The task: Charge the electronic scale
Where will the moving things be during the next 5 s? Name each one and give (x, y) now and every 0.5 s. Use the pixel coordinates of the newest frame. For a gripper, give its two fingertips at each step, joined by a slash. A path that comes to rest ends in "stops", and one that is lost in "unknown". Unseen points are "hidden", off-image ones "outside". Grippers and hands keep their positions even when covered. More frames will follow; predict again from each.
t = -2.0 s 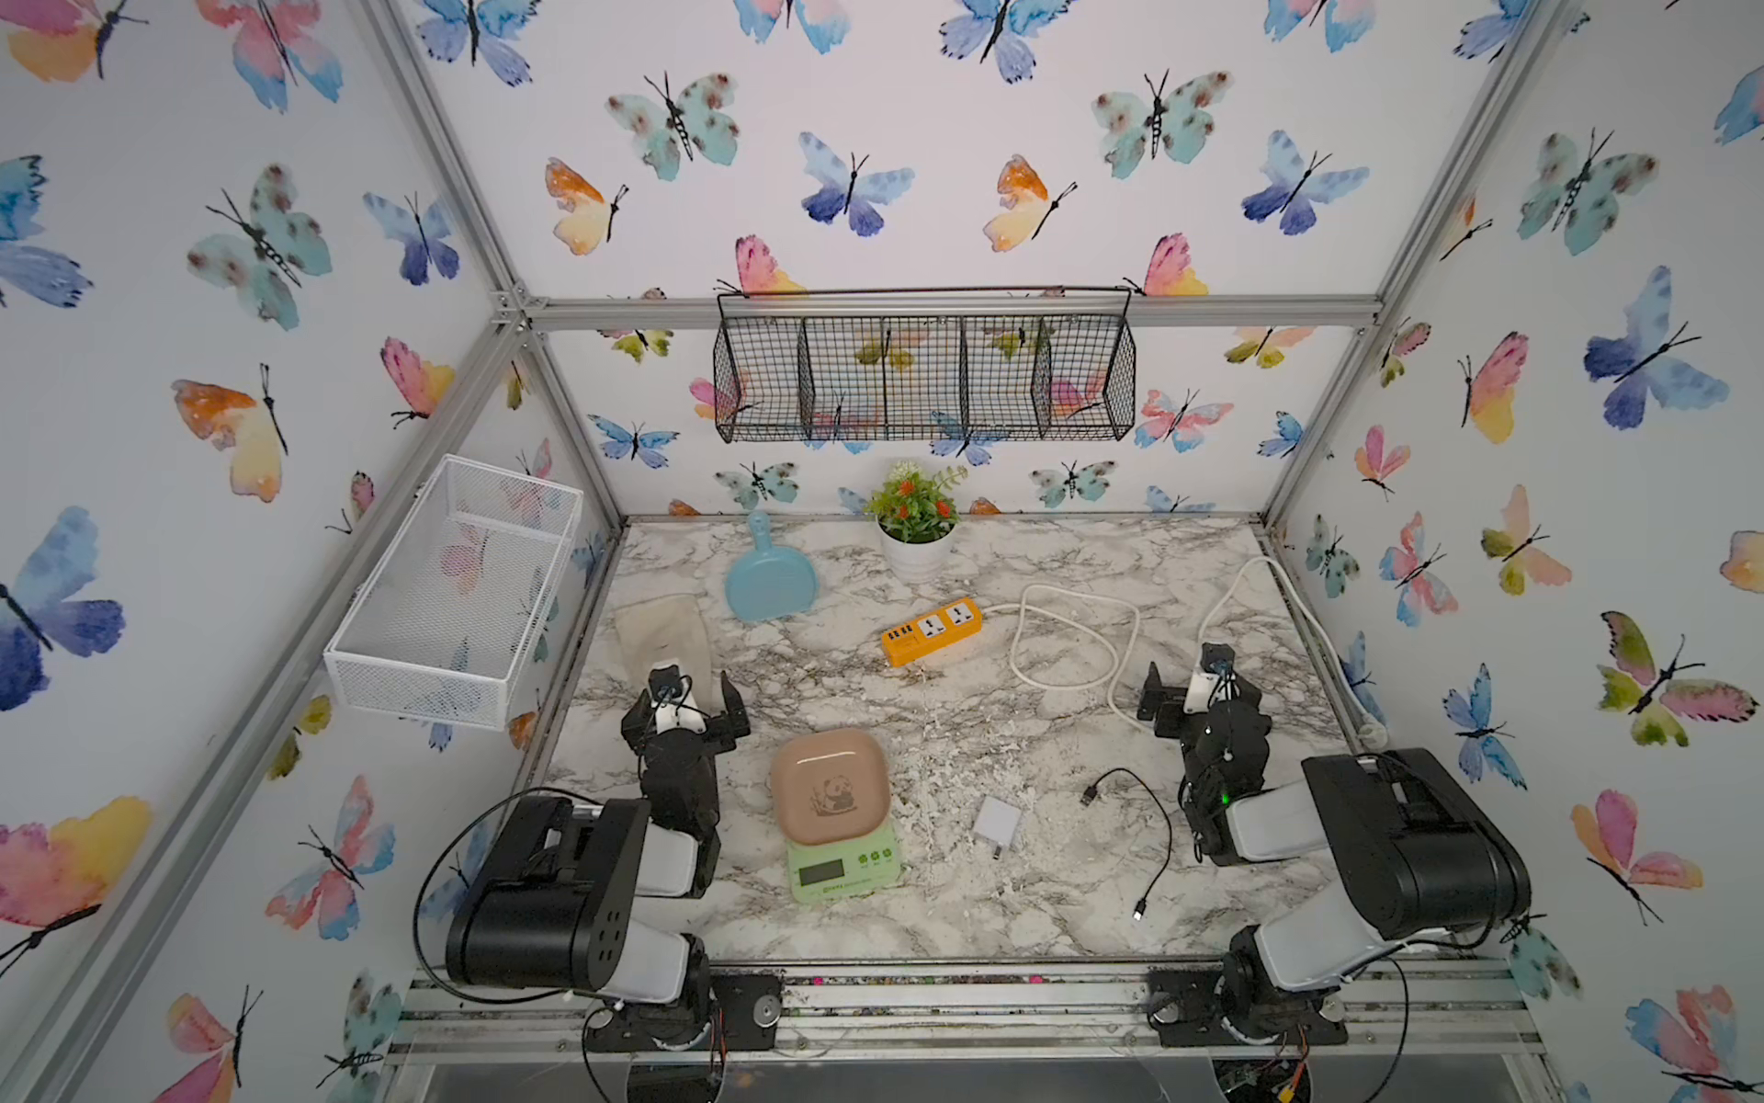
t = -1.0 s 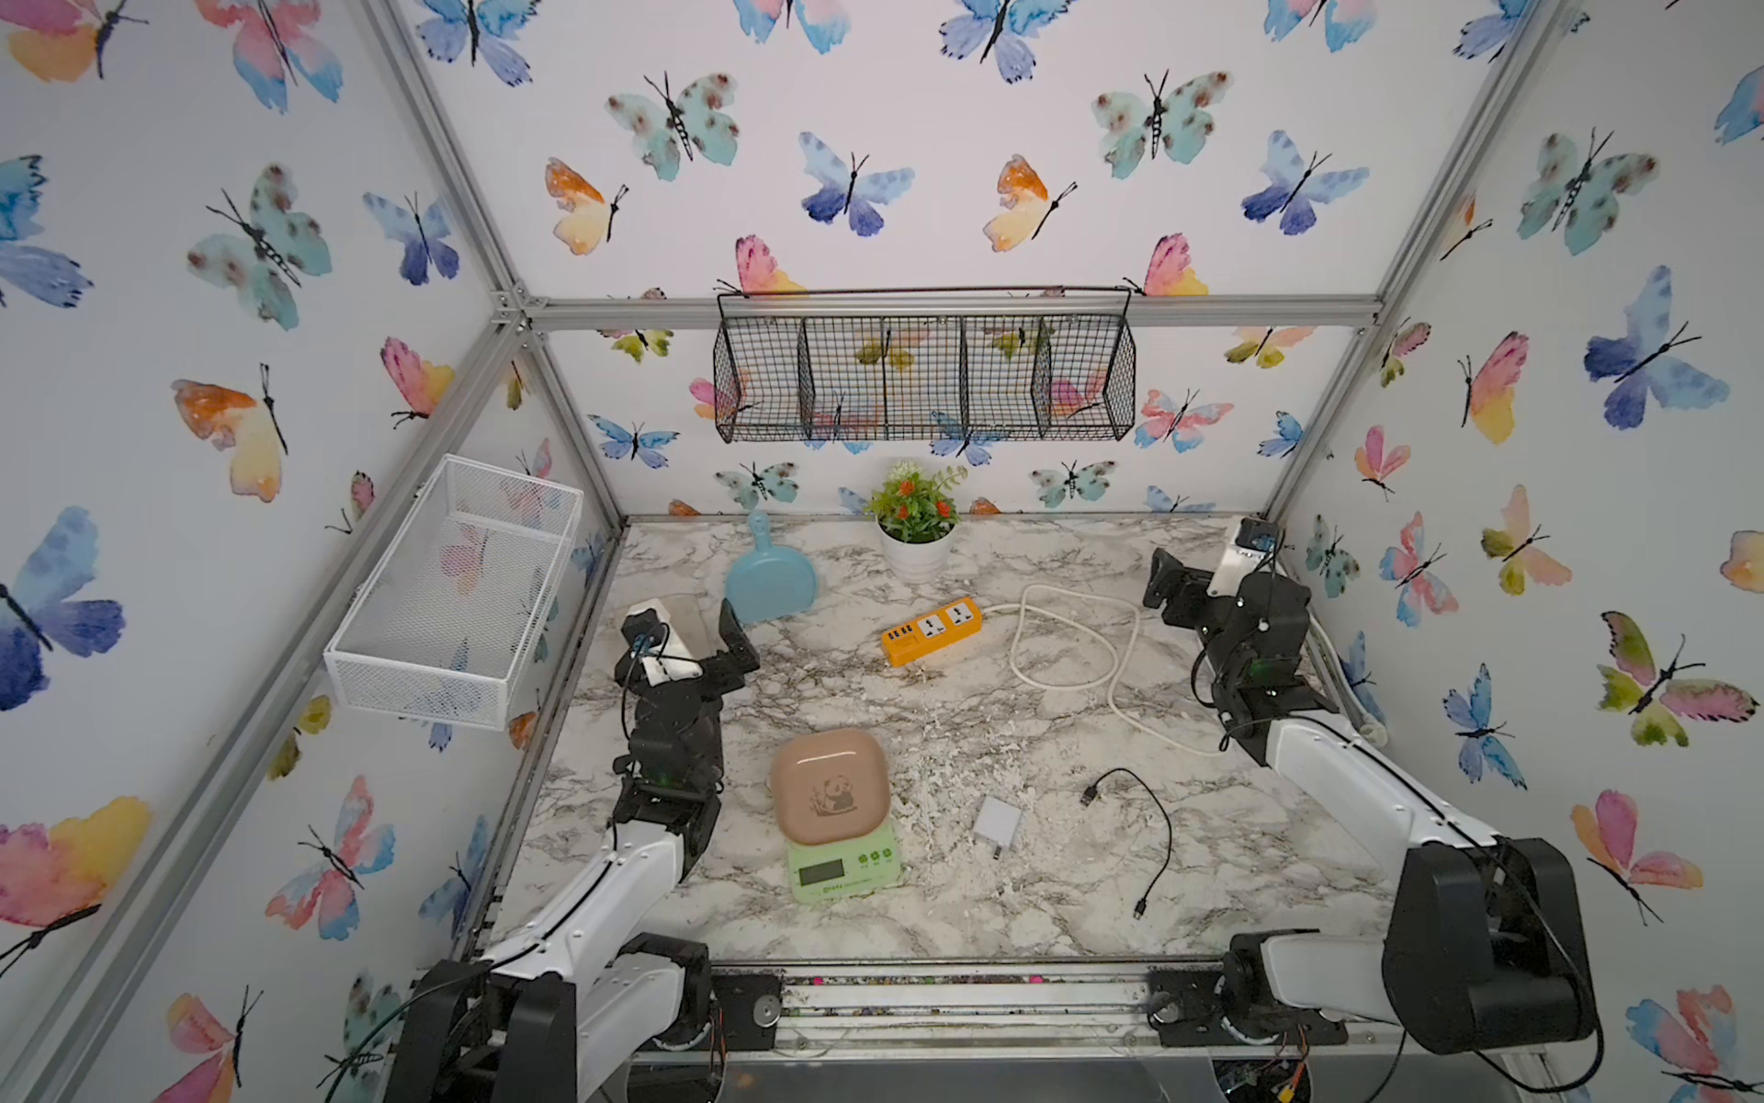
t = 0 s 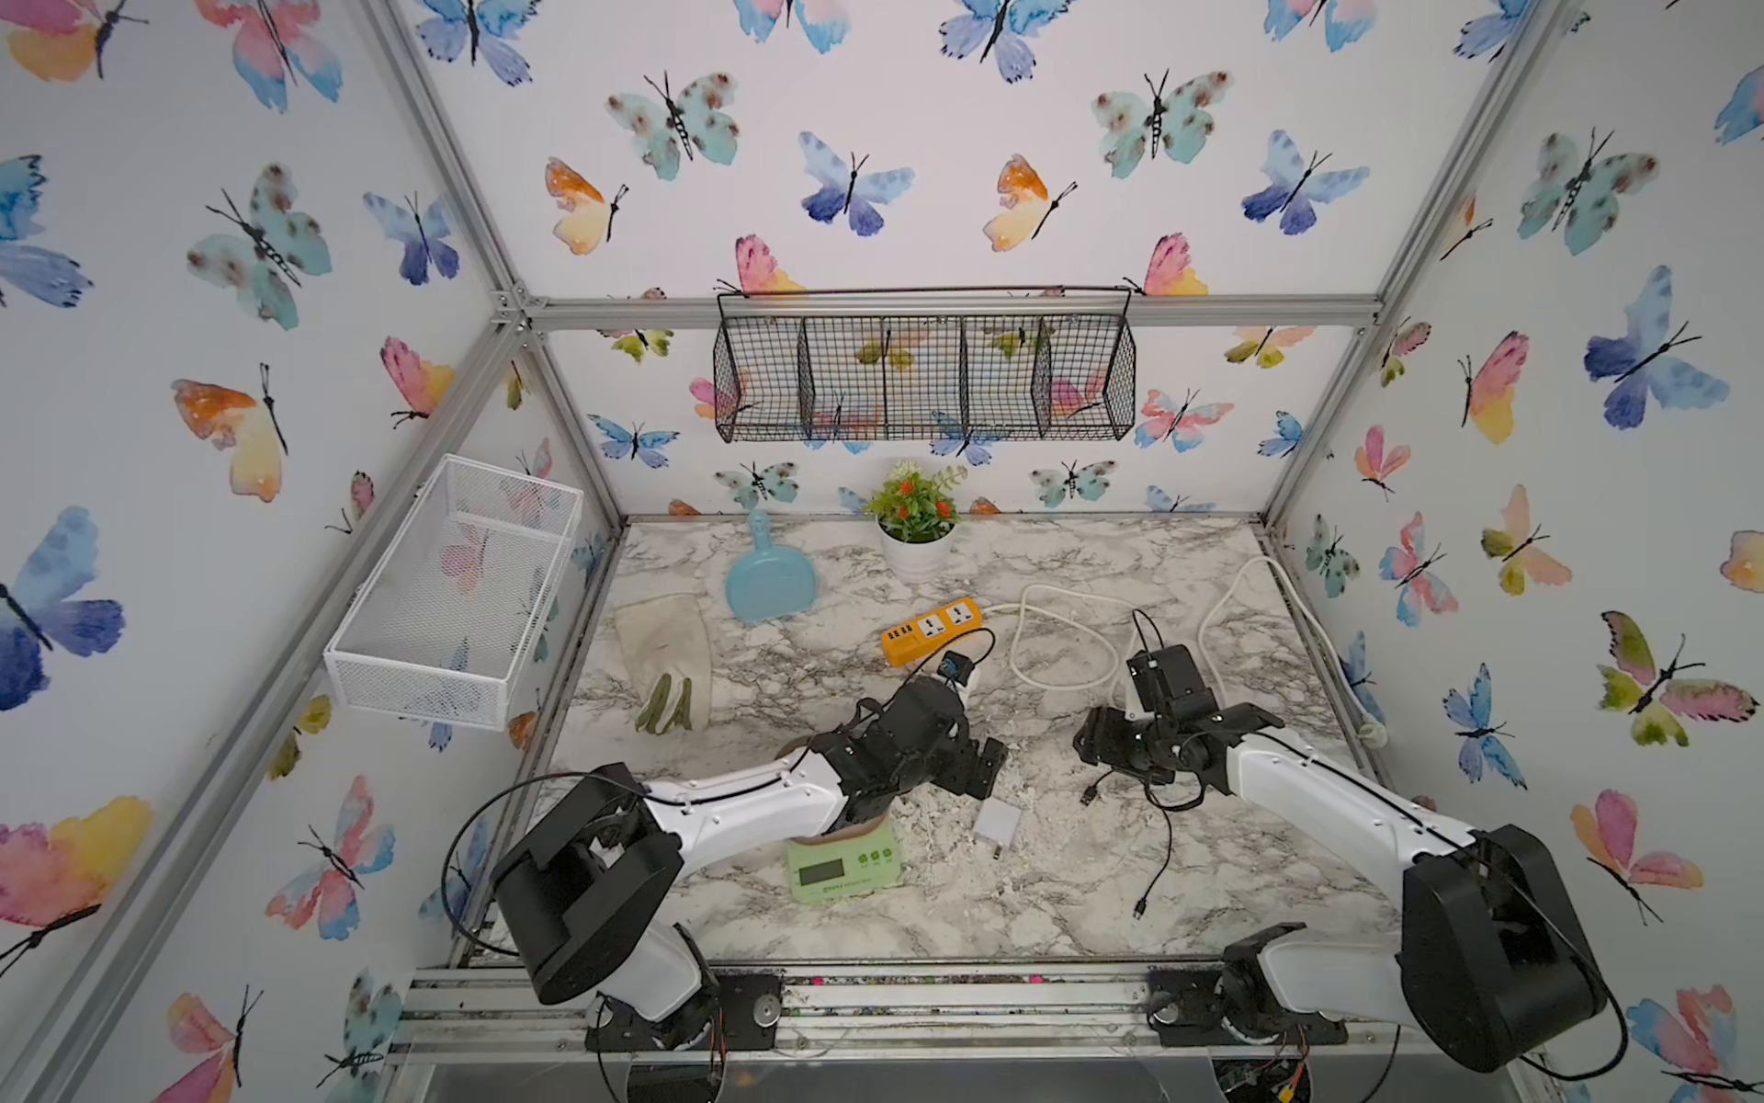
black USB cable: (1160, 811) (1162, 819) (1167, 816) (1159, 787) (1131, 731) (1114, 700) (1112, 697) (1102, 674) (1083, 629) (1013, 686) (956, 739)
left gripper: (965, 745)/(1003, 750) (975, 728)/(1015, 734) (988, 725)/(1029, 732) (1003, 718)/(1044, 730) (1027, 703)/(1066, 723) (1050, 682)/(1084, 705) (1061, 677)/(1086, 695) (1062, 674)/(1079, 688) (1052, 671)/(1063, 680) (1002, 670)/(1013, 678) (954, 669)/(965, 677)
right gripper: (1075, 745)/(1111, 750) (1084, 775)/(1111, 777) (1091, 775)/(1108, 778) (1094, 746)/(1102, 750) (1092, 689)/(1095, 698) (1085, 655)/(1085, 666) (1083, 652)/(1083, 663) (1083, 642)/(1082, 653) (1083, 623)/(1081, 634) (1065, 629)/(1064, 639) (1033, 670)/(1031, 680)

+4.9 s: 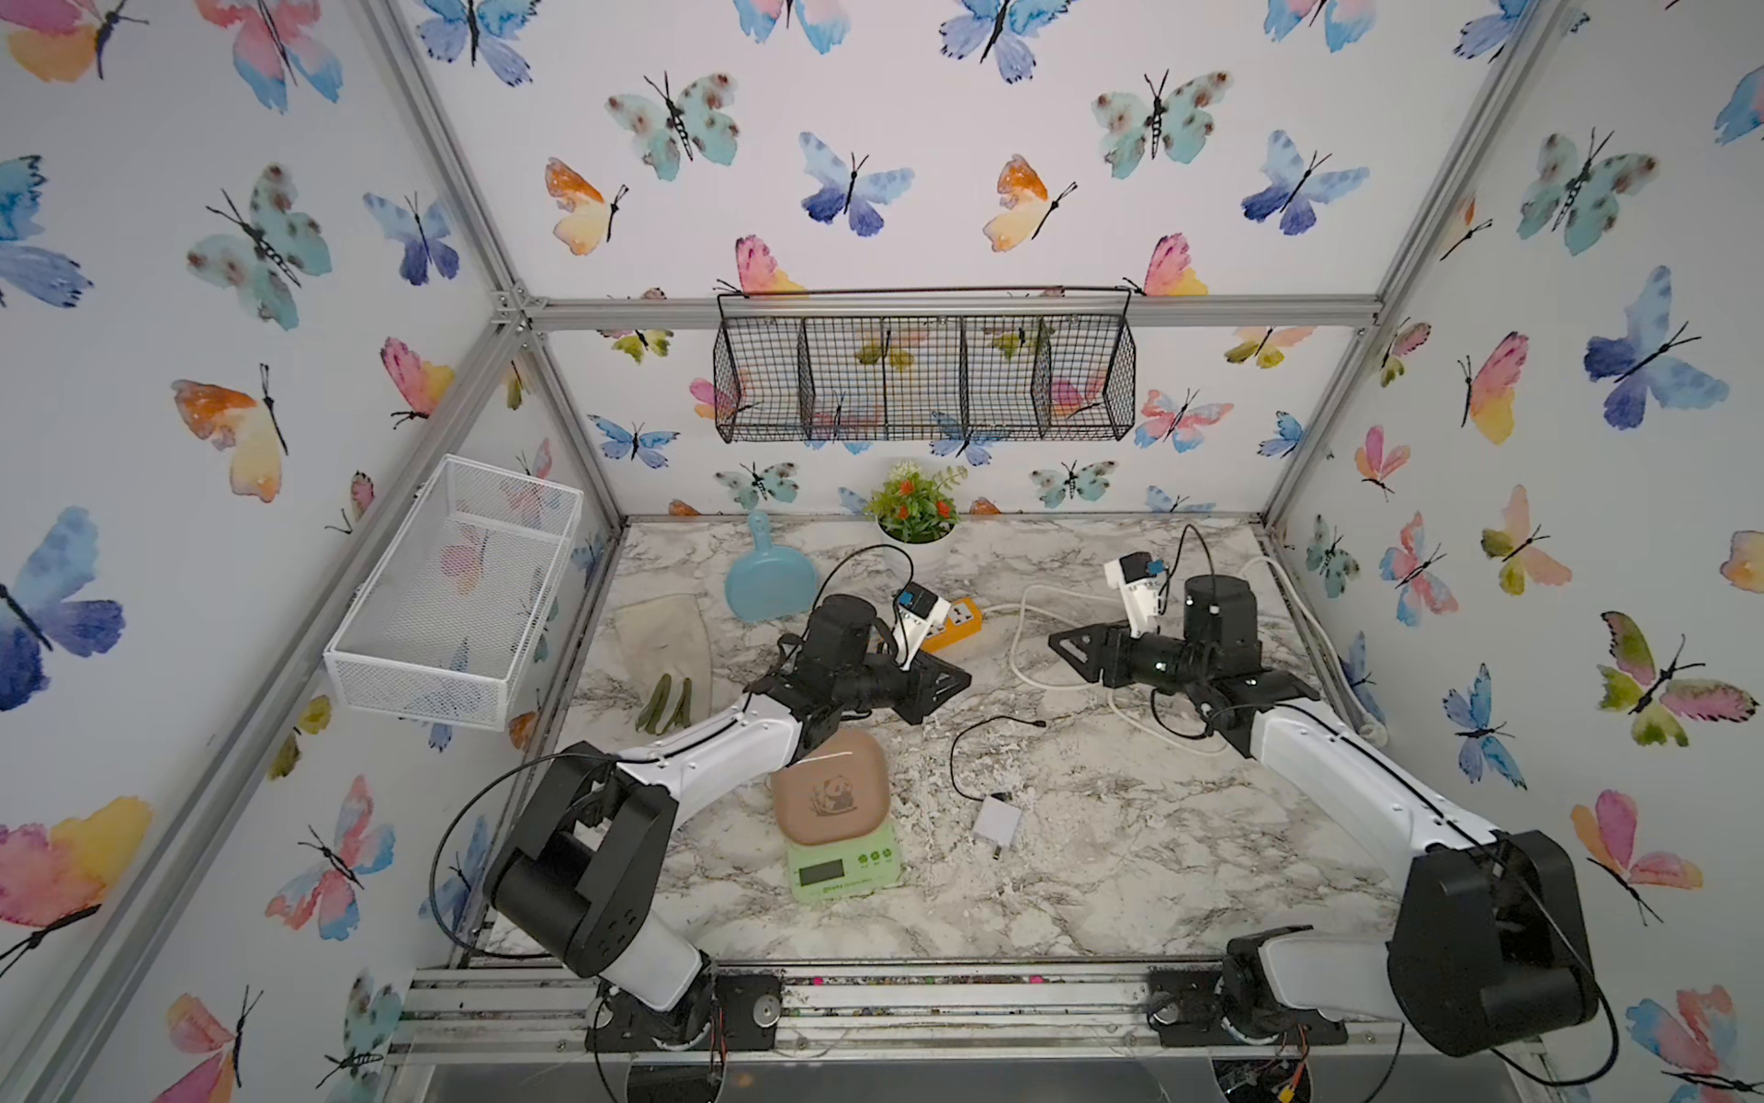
black USB cable: (956, 739) (956, 740) (954, 745) (965, 734) (989, 651) (1004, 590) (998, 587) (1002, 599) (1017, 619) (1039, 628) (1045, 616)
left gripper: (962, 670)/(973, 678) (938, 668)/(949, 676) (923, 670)/(934, 678) (915, 670)/(930, 678) (915, 670)/(940, 684) (959, 668)/(986, 703) (973, 655)/(997, 698) (994, 664)/(1008, 708) (1013, 684)/(1010, 727) (1013, 695)/(1007, 731) (1003, 678)/(1008, 722)
right gripper: (1050, 637)/(1050, 645) (989, 723)/(987, 738) (940, 733)/(937, 753) (943, 740)/(944, 754) (984, 662)/(981, 673) (998, 604)/(997, 612) (995, 605)/(992, 613) (999, 614)/(998, 622) (1016, 627)/(1016, 635) (1037, 625)/(1037, 634) (1044, 619)/(1044, 627)

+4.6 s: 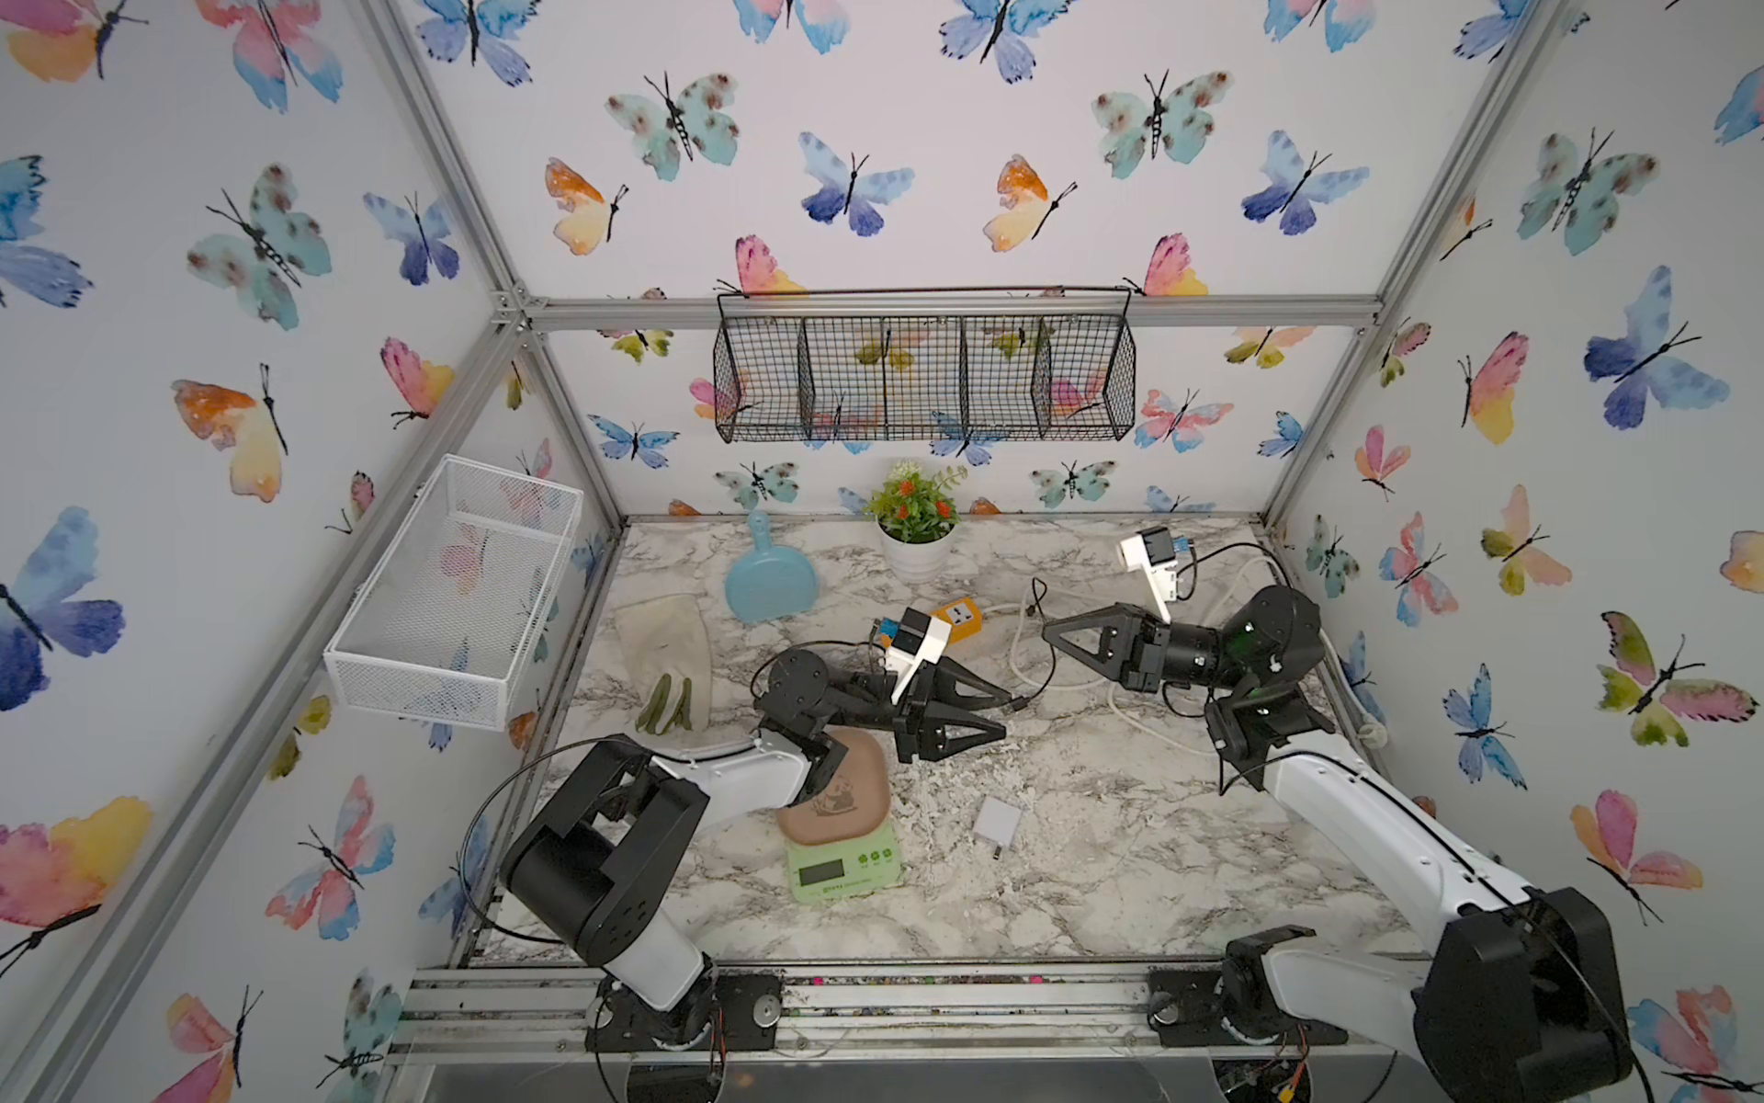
black USB cable: (1045, 629) (1047, 611) (1078, 601) (1085, 599) (1084, 598) (1063, 596) (1065, 632) (1052, 674) (1052, 688) stops
left gripper: (1011, 698)/(1006, 731) (1002, 671)/(1012, 718) (1021, 648)/(1054, 694) (1041, 653)/(1062, 676) (1049, 660)/(1059, 671) (1013, 646)/(1019, 655) (1007, 657)/(1009, 666) (1007, 669)/(1007, 678) stops
right gripper: (1042, 623)/(1042, 631) (1047, 617)/(1046, 626) (1073, 612)/(1070, 620) (1079, 608)/(1076, 616) (1078, 609)/(1076, 617) (1076, 590)/(1059, 609) (1048, 590)/(1037, 618) (1017, 616)/(1014, 647) (1006, 643)/(1005, 663) (1002, 656)/(1002, 667) (1001, 659)/(1001, 667)

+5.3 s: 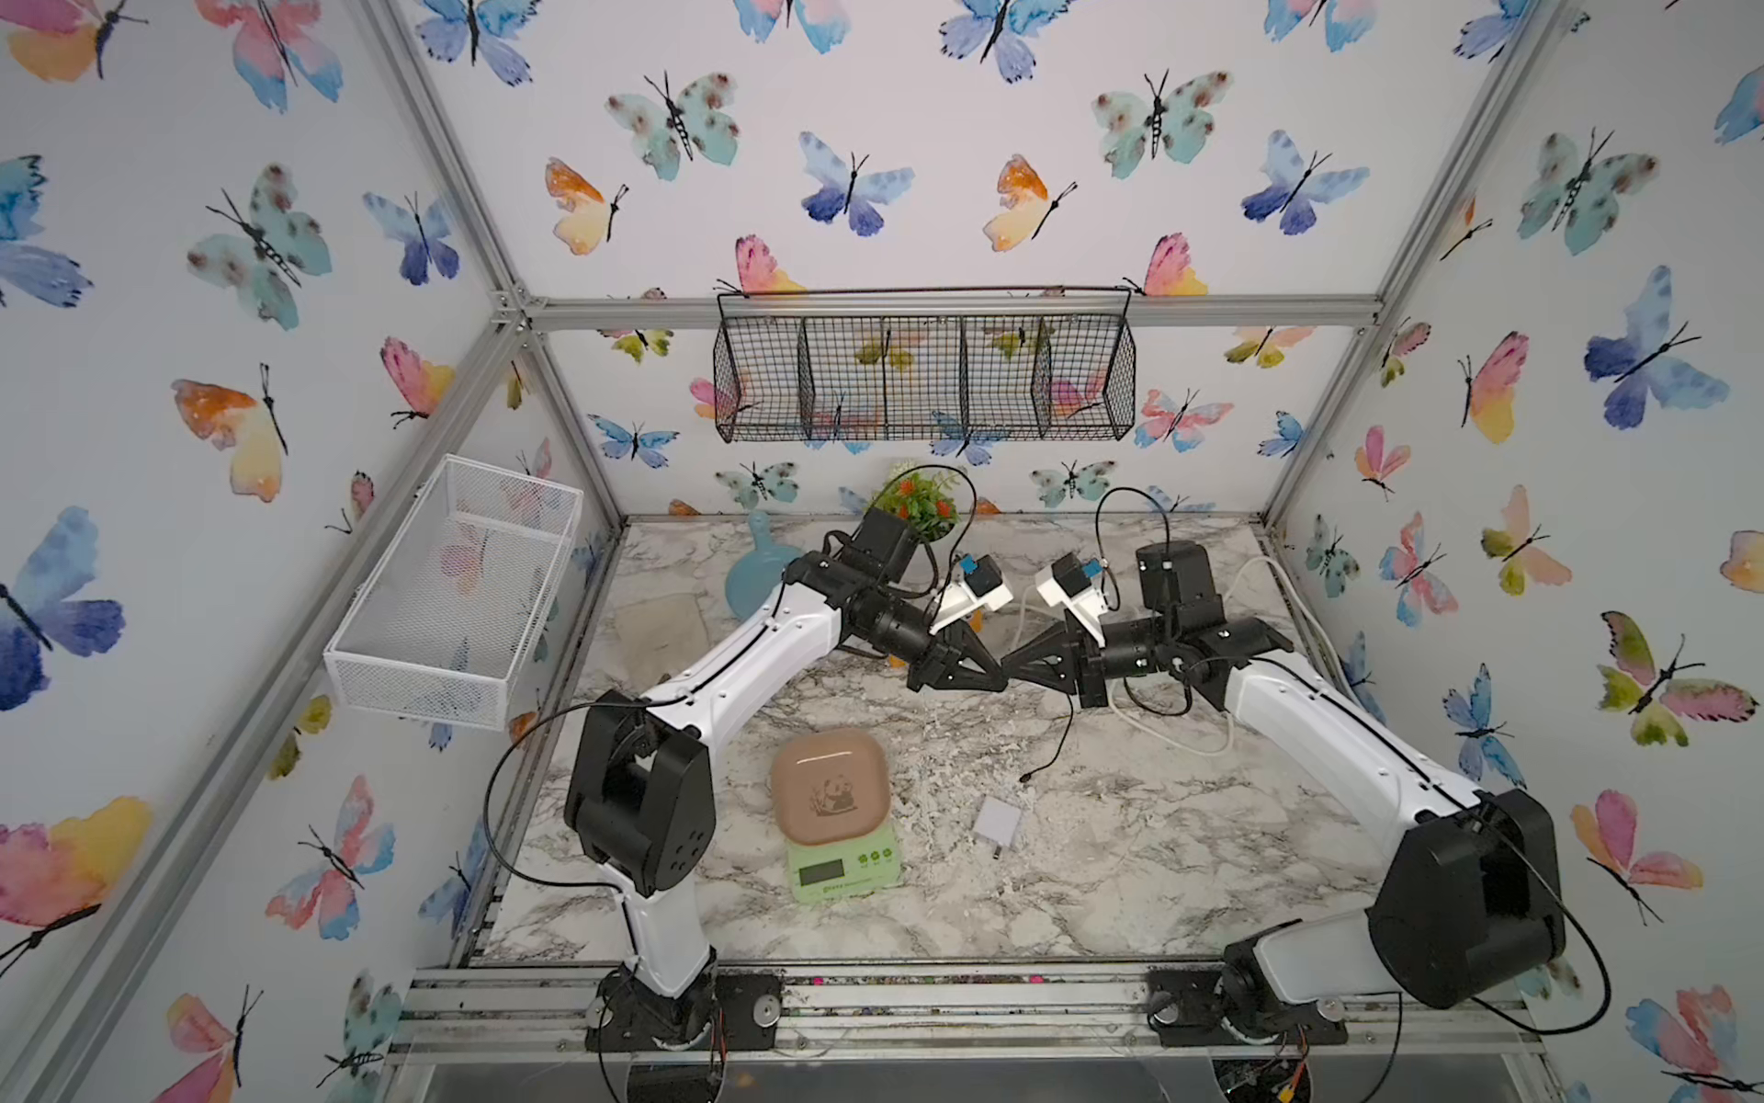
black USB cable: (1064, 698) (1086, 687) (1118, 678) (1125, 700) (1122, 700) (1094, 705) (1067, 709) stops
white power adapter: (998, 822) (998, 822) (998, 822) hidden hidden hidden (995, 687) stops
left gripper: (1003, 678)/(1003, 687) (970, 651)/(998, 700) (1001, 780)/(1031, 799) (993, 805)/(1019, 834) (970, 791)/(992, 808) (977, 731)/(1003, 757) (984, 670)/(1014, 706) stops
right gripper: (1001, 659)/(1001, 667) (1031, 637)/(1031, 645) (1076, 628)/(1076, 636) (1085, 648)/(1085, 656) (1080, 651)/(1080, 659) (1053, 652)/(1053, 660) (1025, 654)/(1025, 662) stops

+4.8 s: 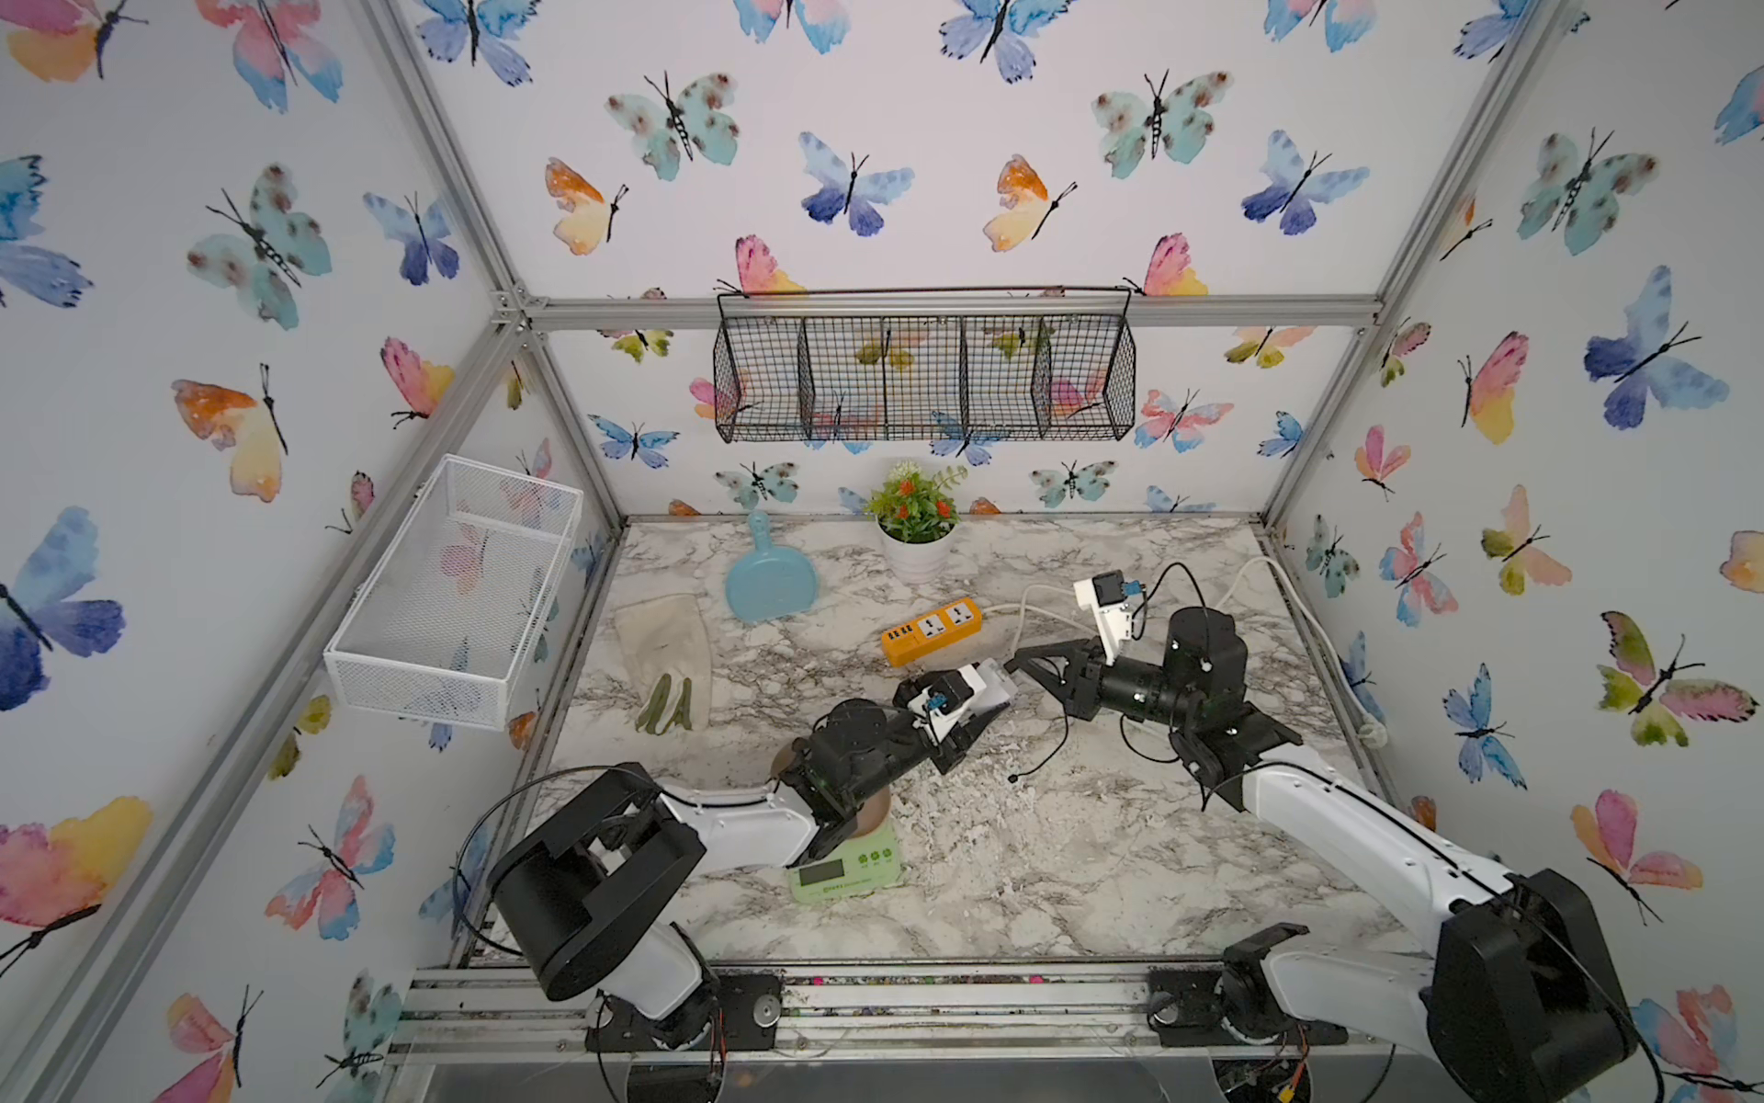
black USB cable: (1064, 703) (1062, 705) (1054, 701) (1043, 687) (1026, 657) (1003, 628) (997, 621) stops
white power adapter: (987, 684) (986, 683) (983, 679) (979, 664) (971, 631) (967, 606) stops
left gripper: (978, 667)/(1011, 703) (978, 667)/(1011, 703) (975, 664)/(1007, 700) (961, 663)/(996, 699) (928, 668)/(977, 702) (873, 651)/(937, 698) stops
right gripper: (1014, 651)/(1014, 659) (1010, 656)/(1010, 664) (1001, 656)/(1000, 665) (988, 656)/(983, 666) (971, 623)/(968, 632) (964, 592)/(962, 600) stops

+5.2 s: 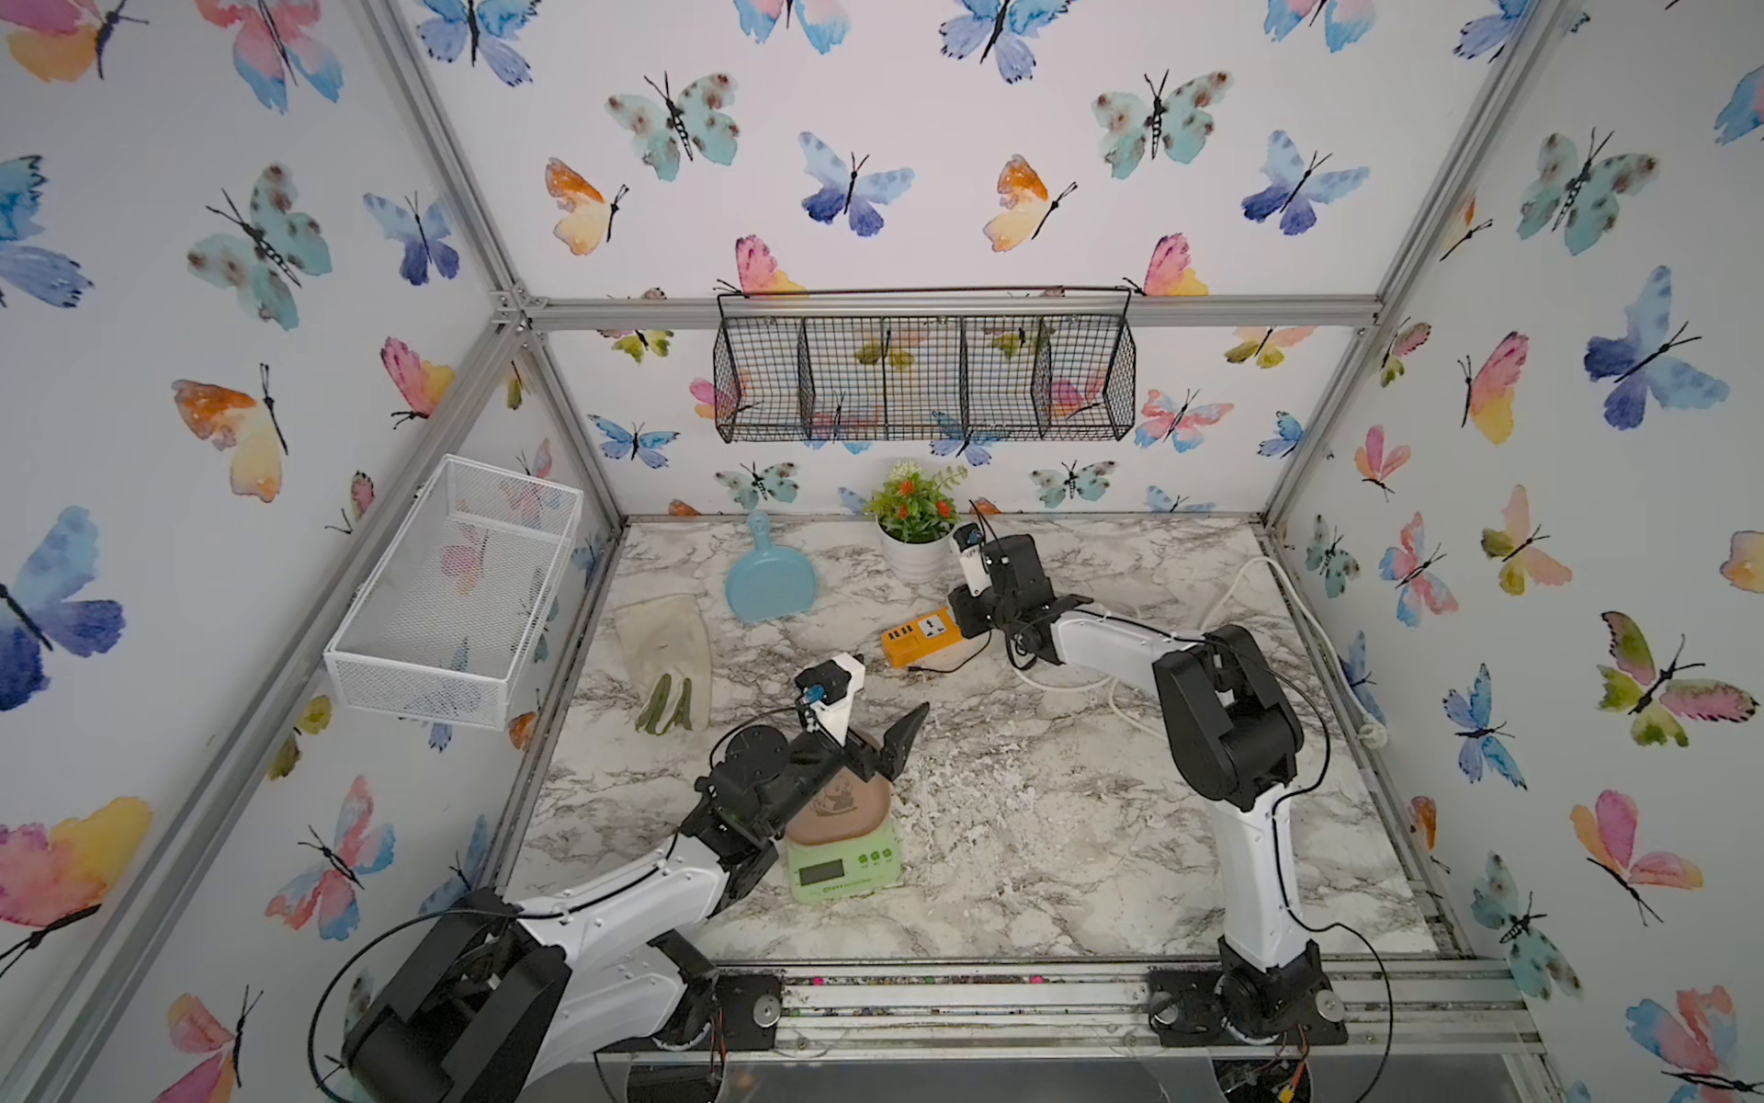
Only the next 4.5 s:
left gripper: (863, 656)/(929, 700) (863, 656)/(929, 703) (863, 656)/(929, 703) (867, 658)/(931, 707) (868, 659)/(932, 709) (863, 656)/(928, 701) (859, 650)/(925, 682) (868, 639)/(922, 670) (879, 629)/(918, 659) (907, 645)/(932, 667)
right gripper: (954, 587)/(951, 596) (951, 583)/(949, 591) (949, 580)/(946, 590) (944, 599)/(945, 616) (958, 621)/(953, 640) (962, 647)/(951, 661) stops

